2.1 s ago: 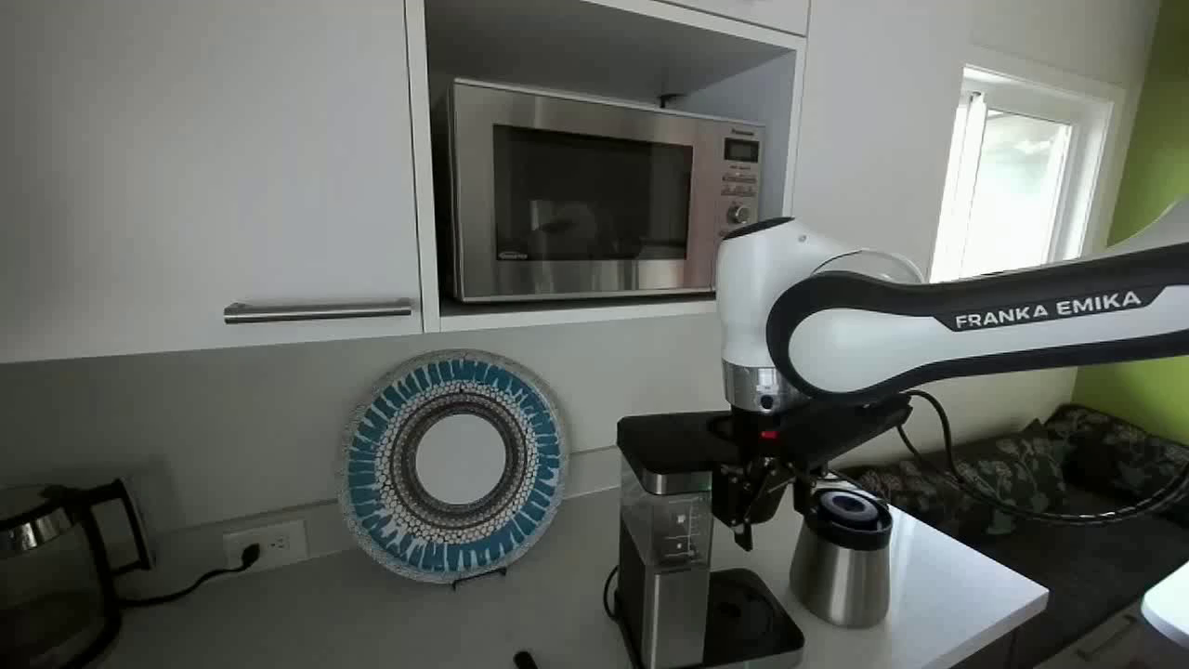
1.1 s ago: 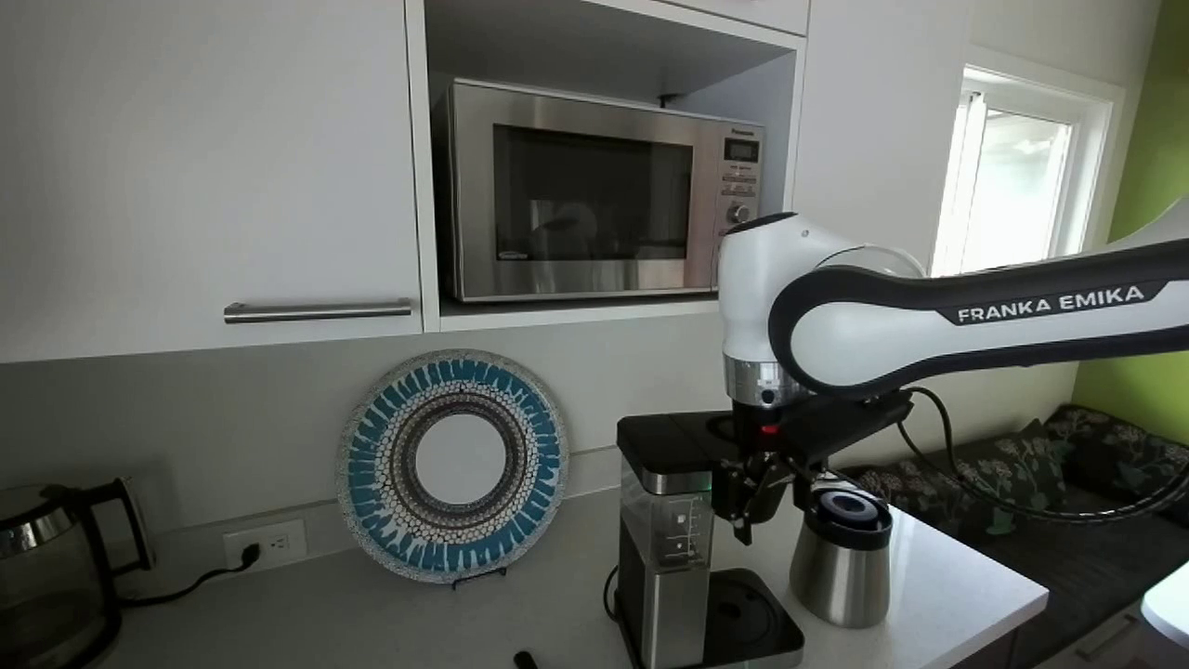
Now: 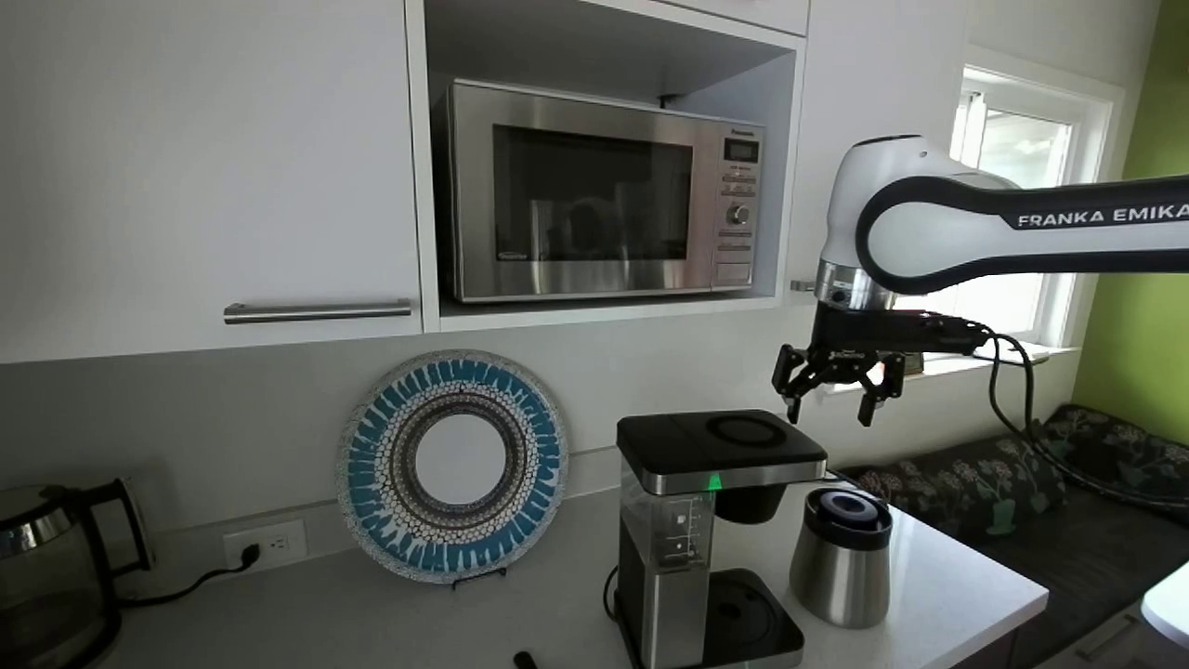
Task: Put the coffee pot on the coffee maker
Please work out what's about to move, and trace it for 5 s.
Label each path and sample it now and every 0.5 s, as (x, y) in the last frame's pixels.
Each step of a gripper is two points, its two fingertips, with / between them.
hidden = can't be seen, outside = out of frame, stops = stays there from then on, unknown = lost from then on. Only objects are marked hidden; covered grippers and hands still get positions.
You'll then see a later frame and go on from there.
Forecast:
gripper: (862, 421)/(796, 420) (878, 408)/(811, 400) (944, 402)/(878, 392) (1008, 434)/(935, 427) (1013, 465)/(941, 450) (1010, 462)/(939, 447) (998, 497)/(930, 485) (984, 514)/(920, 498) (951, 514)/(893, 492) (946, 517)/(890, 496) (917, 526)/(865, 501)

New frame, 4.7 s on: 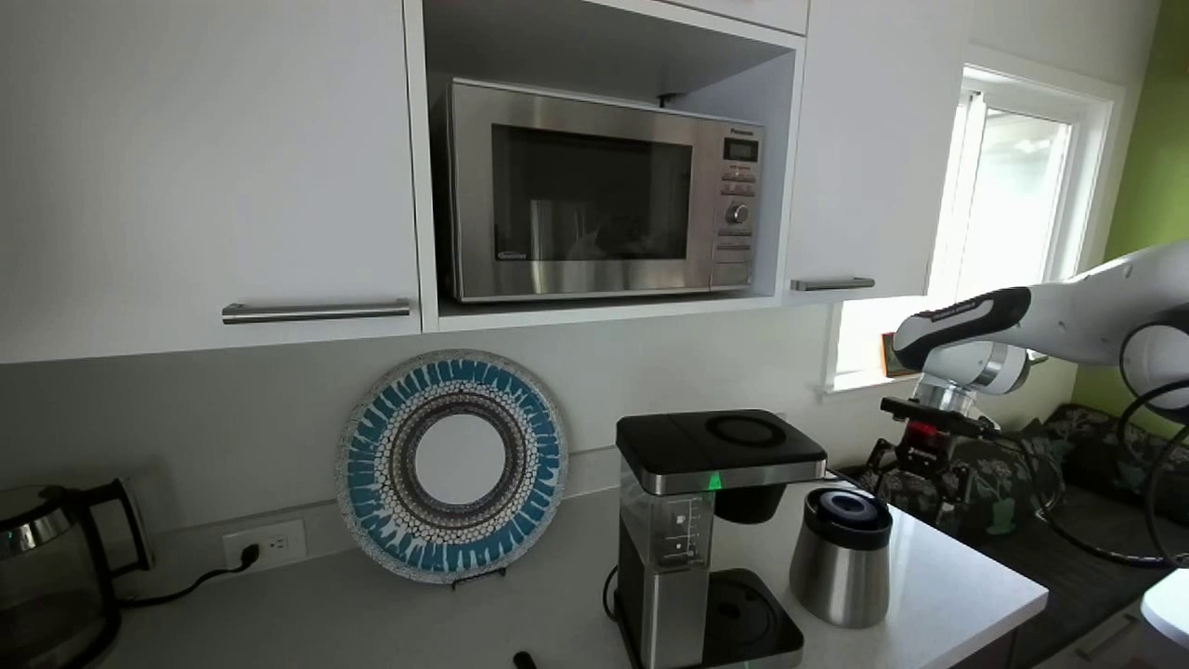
gripper: (935, 523)/(881, 500) (909, 526)/(858, 501) (888, 526)/(859, 511) (887, 524)/(855, 508) (896, 523)/(856, 502) (884, 520)/(866, 510) (883, 520)/(865, 510) (876, 516)/(859, 506) (871, 515)/(854, 505) (868, 515)/(851, 505) (865, 505)/(848, 495)

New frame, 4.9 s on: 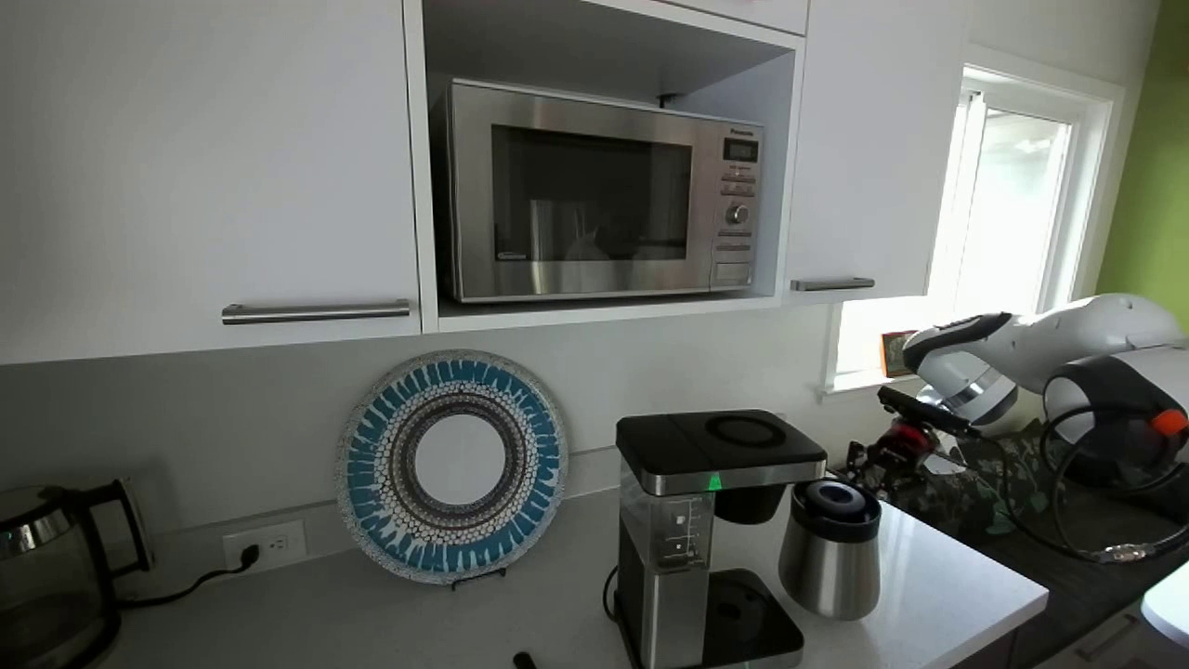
steel coffee pot with black lid: (830, 550) (822, 547) (808, 546) (799, 552) (795, 554) (791, 557) (784, 556) (771, 556) (759, 561) (752, 568) (750, 572)
gripper: (866, 506)/(849, 496) (858, 502)/(841, 491) (844, 501)/(827, 491) (836, 506)/(819, 496) (826, 512)/(809, 502) (826, 513)/(809, 503) (821, 512)/(804, 501) (809, 512)/(793, 501) (796, 515)/(781, 504) (787, 521)/(772, 509) (782, 524)/(767, 512)

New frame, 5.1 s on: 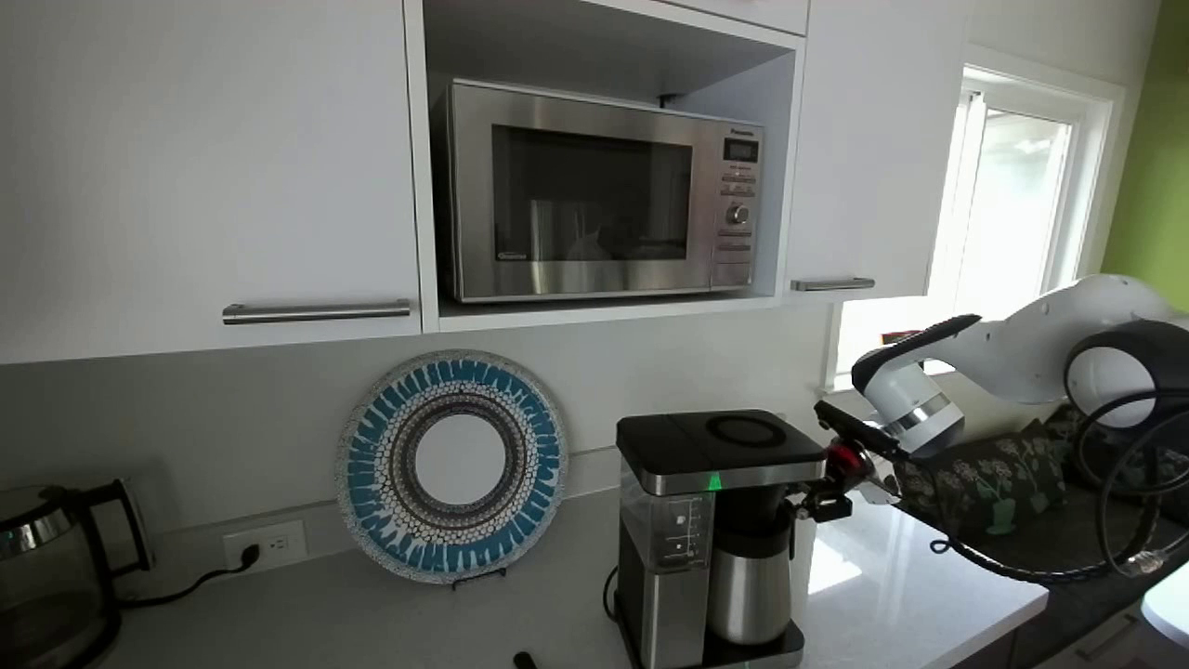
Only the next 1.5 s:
gripper: (783, 524)/(766, 509) (804, 517)/(764, 483) (849, 524)/(802, 489) (885, 480)/(840, 445)

